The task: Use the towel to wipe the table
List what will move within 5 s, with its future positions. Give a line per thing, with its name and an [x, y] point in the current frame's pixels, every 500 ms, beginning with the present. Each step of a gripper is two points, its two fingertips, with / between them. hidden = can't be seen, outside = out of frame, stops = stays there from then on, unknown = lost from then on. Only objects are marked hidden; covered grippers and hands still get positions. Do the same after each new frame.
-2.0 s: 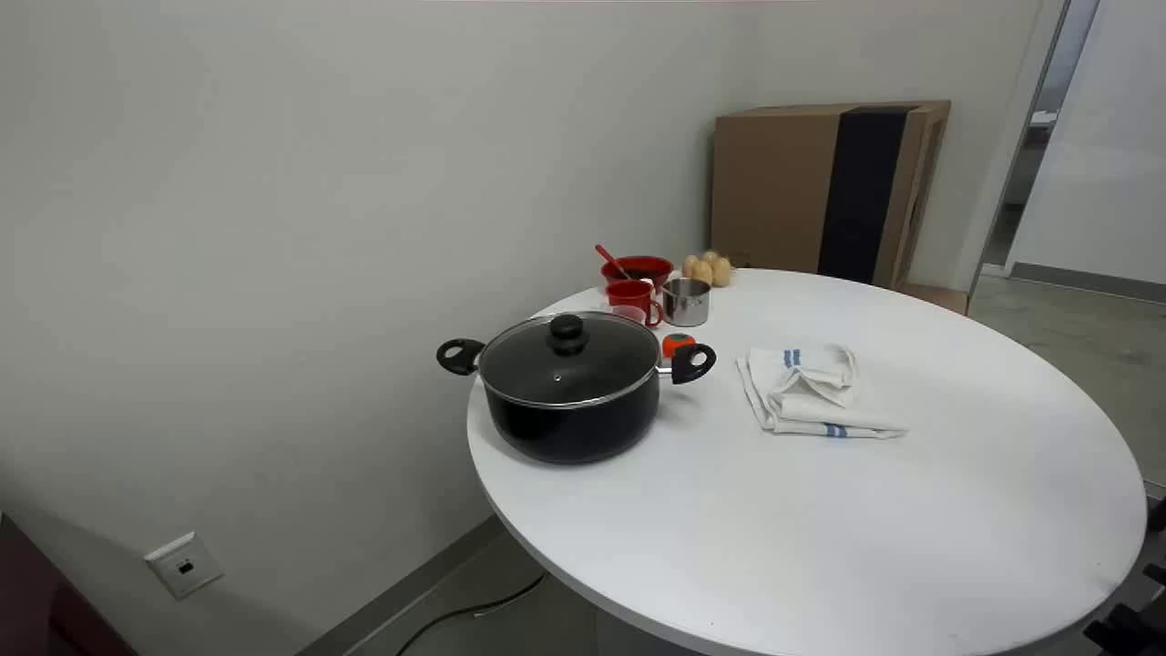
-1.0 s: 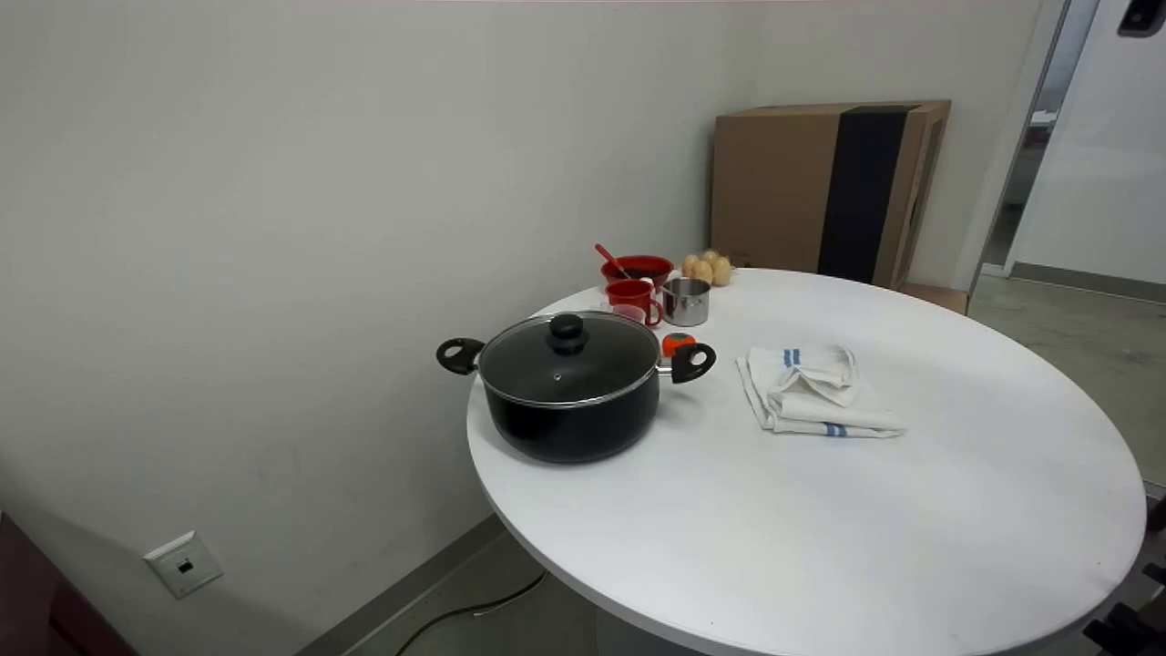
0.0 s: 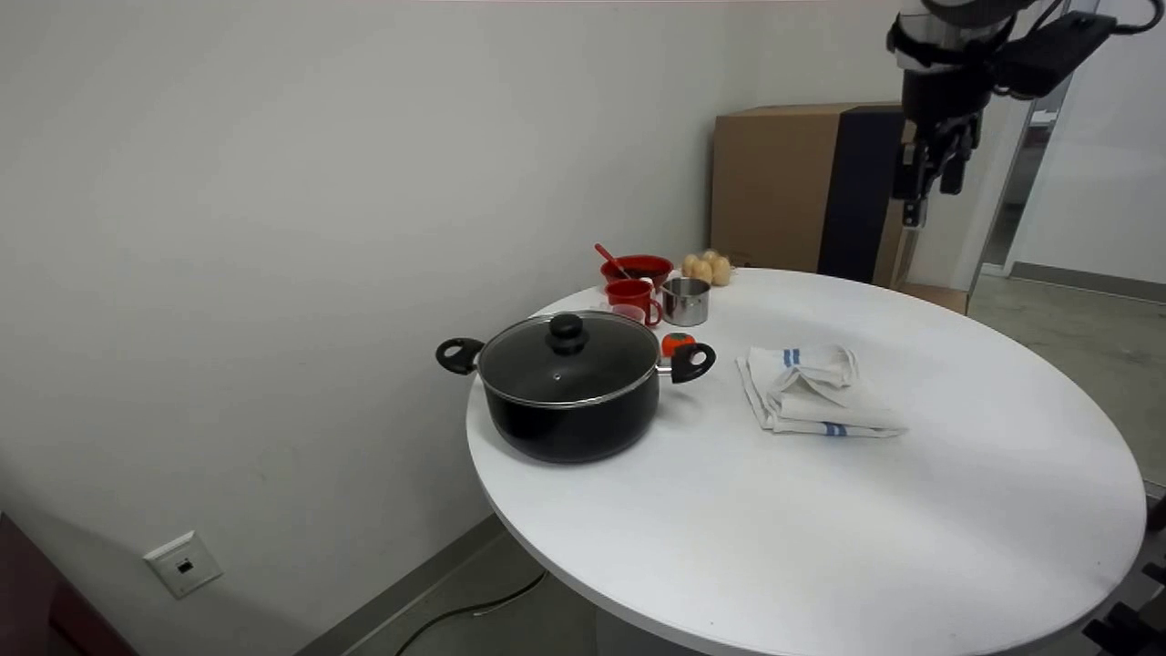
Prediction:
white towel with blue stripes: [813, 394] [813, 394] [813, 394] [813, 394] [813, 394] [814, 395] [843, 390] [896, 381] [926, 391] [905, 475] [892, 573]
gripper: [949, 192]/[915, 227] [892, 264]/[885, 299] [866, 307]/[874, 341] [825, 326]/[833, 363] [819, 363]/[826, 399] [824, 380]/[826, 396] [859, 377]/[859, 379] [949, 360]/[947, 362] [941, 377]/[941, 379] [919, 448]/[919, 451] [906, 558]/[908, 563]

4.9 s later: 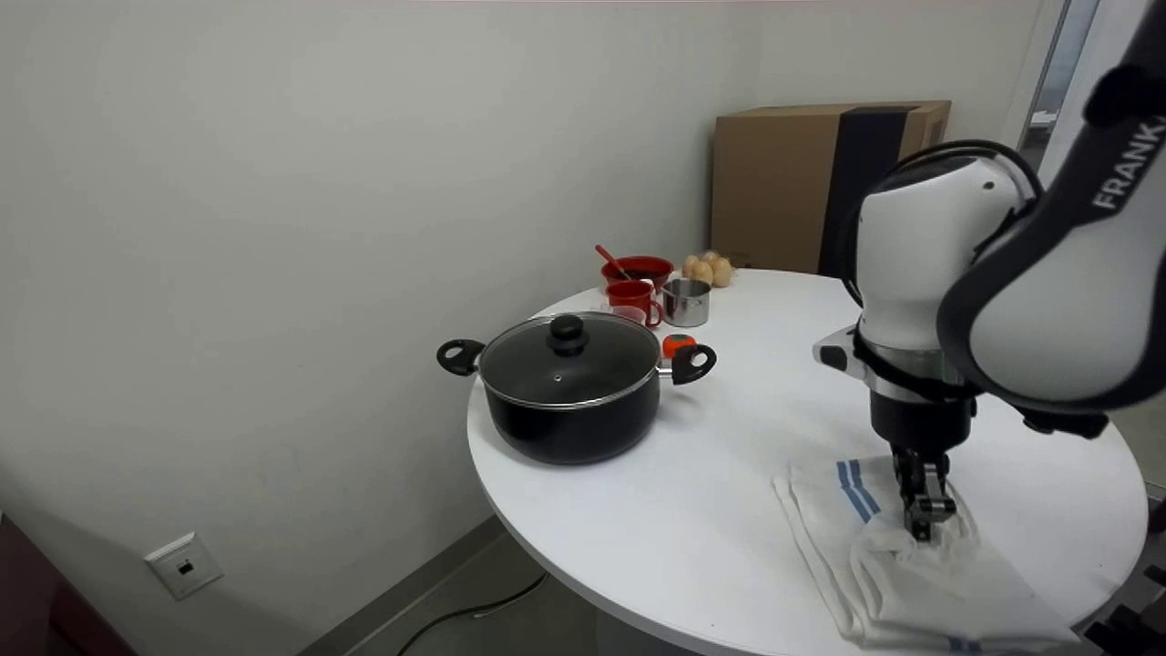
white towel with blue stripes: [907, 565] [866, 567] [903, 463] [958, 409] [971, 395] [975, 391] [913, 430] [856, 487] [817, 501] [806, 451] [795, 401]
gripper: [915, 530]/[917, 534] [871, 541]/[872, 545] [936, 416]/[935, 419] [1008, 379]/[1006, 381] [1024, 359]/[1022, 360] [1024, 362]/[1022, 363] [938, 414]/[936, 416] [875, 468]/[875, 471] [798, 466]/[798, 469] [758, 382]/[757, 385] [788, 378]/[787, 380]

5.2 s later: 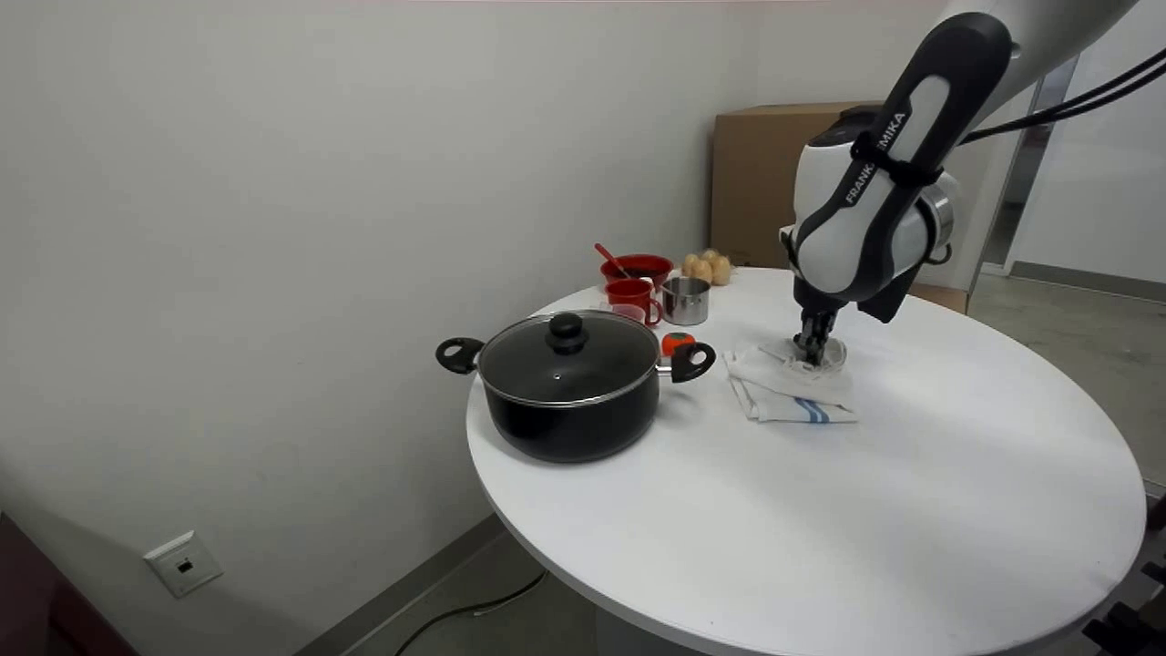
white towel with blue stripes: [791, 381] [858, 341] [889, 328] [837, 347] [766, 405] [747, 470] [766, 516] [808, 478] [876, 381] [942, 341] [934, 352]
gripper: [814, 362]/[813, 364] [896, 310]/[894, 312] [937, 306]/[935, 307] [866, 337]/[864, 338] [787, 384]/[786, 386] [763, 472]/[763, 476] [776, 537]/[777, 542] [832, 437]/[832, 440] [920, 346]/[918, 348] [995, 315]/[993, 317] [957, 329]/[955, 330]

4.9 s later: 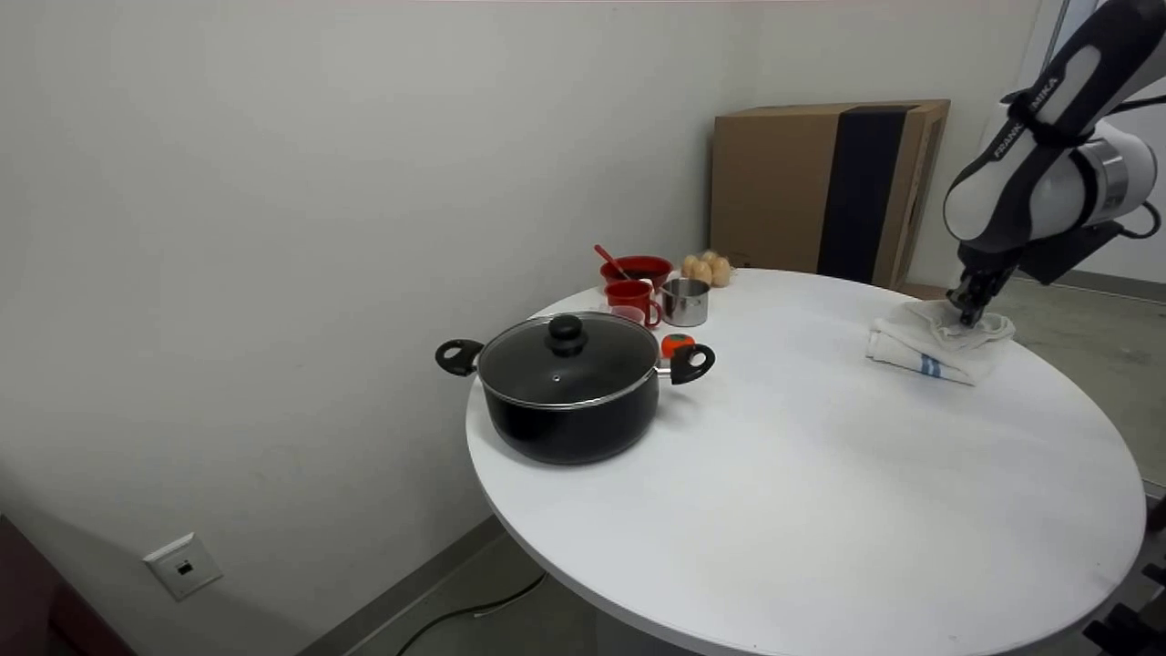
white towel with blue stripes: [940, 341] [897, 428] [854, 515] [855, 566] [896, 481] [940, 407] [965, 362] [904, 377] [802, 430] [770, 458] [825, 427]
gripper: [971, 321]/[969, 323] [882, 383]/[881, 385] [856, 470]/[855, 473] [871, 556]/[872, 560] [913, 461]/[912, 464] [986, 375]/[985, 377] [1016, 330]/[1013, 332] [952, 354]/[950, 355] [819, 413]/[818, 415] [790, 446]/[789, 448] [867, 387]/[864, 391]

